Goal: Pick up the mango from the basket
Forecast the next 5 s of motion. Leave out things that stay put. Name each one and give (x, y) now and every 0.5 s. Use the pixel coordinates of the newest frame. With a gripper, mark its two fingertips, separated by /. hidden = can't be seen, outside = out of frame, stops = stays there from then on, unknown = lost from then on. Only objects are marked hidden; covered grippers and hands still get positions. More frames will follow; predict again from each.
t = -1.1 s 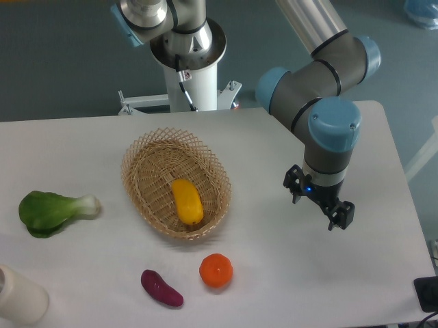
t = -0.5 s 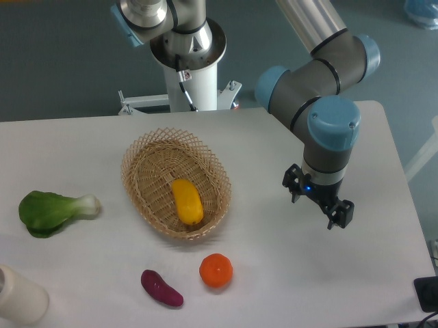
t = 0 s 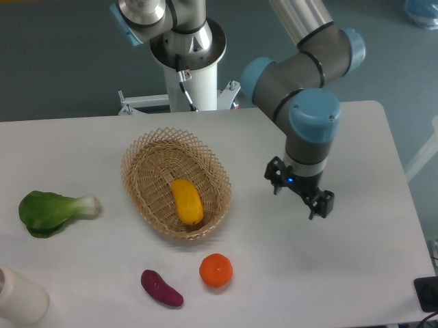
yellow mango: (187, 202) (187, 202) (187, 202) (187, 202) (187, 202) (187, 202) (187, 204) (198, 206) (236, 206) (275, 206) (292, 207)
gripper: (315, 217)/(282, 194) (281, 212)/(246, 195) (237, 201)/(202, 187) (214, 191)/(179, 181) (208, 202)/(173, 195) (204, 207)/(170, 200) (195, 207)/(179, 204) (204, 209)/(187, 206) (245, 207)/(227, 204) (290, 206)/(273, 200) (304, 212)/(287, 205)

